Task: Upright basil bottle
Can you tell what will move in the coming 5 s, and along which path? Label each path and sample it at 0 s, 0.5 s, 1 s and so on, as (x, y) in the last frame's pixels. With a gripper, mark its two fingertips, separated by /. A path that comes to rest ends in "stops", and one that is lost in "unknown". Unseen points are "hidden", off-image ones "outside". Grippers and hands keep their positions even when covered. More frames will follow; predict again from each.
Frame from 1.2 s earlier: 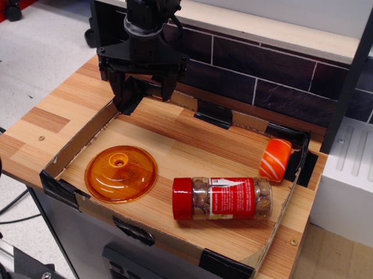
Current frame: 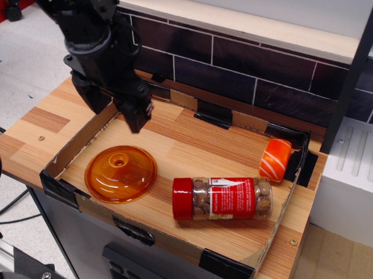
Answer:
basil bottle with red cap: (222, 199) (222, 199) (222, 199) (222, 195) (223, 192) (222, 191) (219, 187) (211, 178) (191, 158) (184, 155) (181, 156)
black robot gripper: (98, 112)/(136, 132) (113, 129)/(138, 162) (139, 147)/(157, 186) (156, 164)/(171, 206) (160, 180)/(174, 225) (156, 184)/(170, 228) (153, 180)/(167, 222) (147, 171)/(163, 211) (136, 146)/(159, 183) (140, 131)/(167, 166) (148, 120)/(177, 152)

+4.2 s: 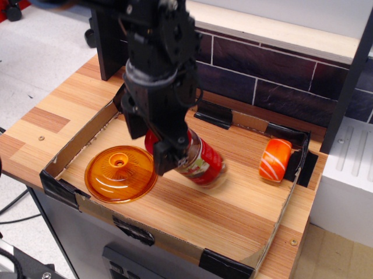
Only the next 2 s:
basil bottle with red cap: (186, 155) (183, 156) (179, 157) stops
black robot gripper: (136, 138)/(161, 174) (144, 127)/(171, 160) (151, 115)/(181, 147) (154, 83)/(181, 106) (153, 36)/(174, 47)

